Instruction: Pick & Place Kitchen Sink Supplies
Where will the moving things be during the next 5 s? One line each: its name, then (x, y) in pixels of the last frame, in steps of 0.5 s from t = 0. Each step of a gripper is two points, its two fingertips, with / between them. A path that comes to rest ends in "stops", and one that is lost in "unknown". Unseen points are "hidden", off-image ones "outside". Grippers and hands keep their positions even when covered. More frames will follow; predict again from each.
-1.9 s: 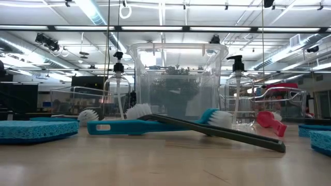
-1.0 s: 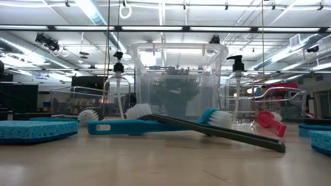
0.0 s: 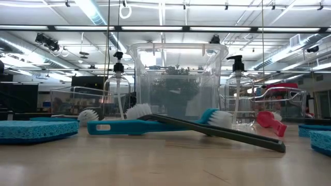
robot's right gripper: outside outside (239, 7)/(239, 10) (241, 19)/(240, 25) (238, 35)/(239, 42) (236, 47)/(235, 53) (238, 62)/(236, 67) (237, 69)/(235, 73) stops

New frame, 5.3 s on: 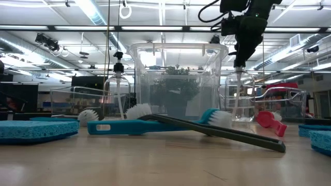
clear pump bottle: (240, 91) (242, 67) (228, 30) (211, 31) (196, 34) (191, 43) (183, 53) (184, 63) (184, 66) (187, 55) (190, 41)
robot's right gripper: (238, 65)/(237, 68) (241, 40)/(241, 44) (234, 4)/(233, 10) outside/(216, 4) (202, 11)/(201, 15) (195, 17)/(195, 22) (186, 28)/(186, 32) (186, 37)/(185, 41) (186, 40)/(186, 43) (186, 40)/(186, 43) (193, 20)/(193, 24)

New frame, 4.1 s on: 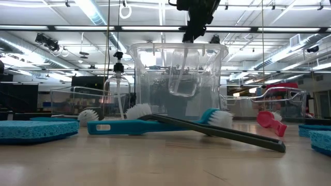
clear pump bottle: (184, 66) (187, 52) (191, 38) (209, 34) (229, 42) (240, 51) (242, 62) (243, 65) (239, 60) (241, 44) (239, 44)
robot's right gripper: (186, 40)/(186, 43) (187, 38)/(186, 42) (196, 14)/(196, 19) (216, 8)/(217, 12) (233, 26)/(235, 27) (240, 35)/(242, 36) (239, 46)/(242, 47) (240, 48)/(243, 49) (237, 43)/(241, 44) (242, 24)/(246, 25) (244, 12)/(247, 14)

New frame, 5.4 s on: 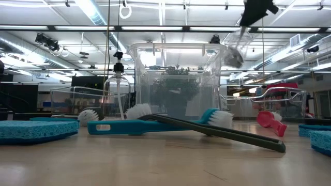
clear pump bottle: (238, 44) (240, 58) (243, 71) (245, 84) (245, 87) (244, 92) (244, 97) (246, 100) stops
robot's right gripper: (241, 27)/(245, 28) (241, 43)/(246, 43) (240, 56)/(244, 56) (241, 67)/(246, 68) (240, 71)/(245, 71) (240, 76)/(245, 76) (239, 79)/(244, 79) (239, 79)/(246, 79) (239, 74)/(246, 74) (238, 74)/(249, 75) (247, 58)/(256, 63)

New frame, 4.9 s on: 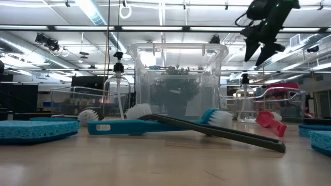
robot's right gripper: (245, 60)/(255, 65) (250, 49)/(255, 59) (259, 31)/(255, 46) (296, 13)/(280, 35) outside/(302, 29) outside/(319, 9) outside outside outside outside outside

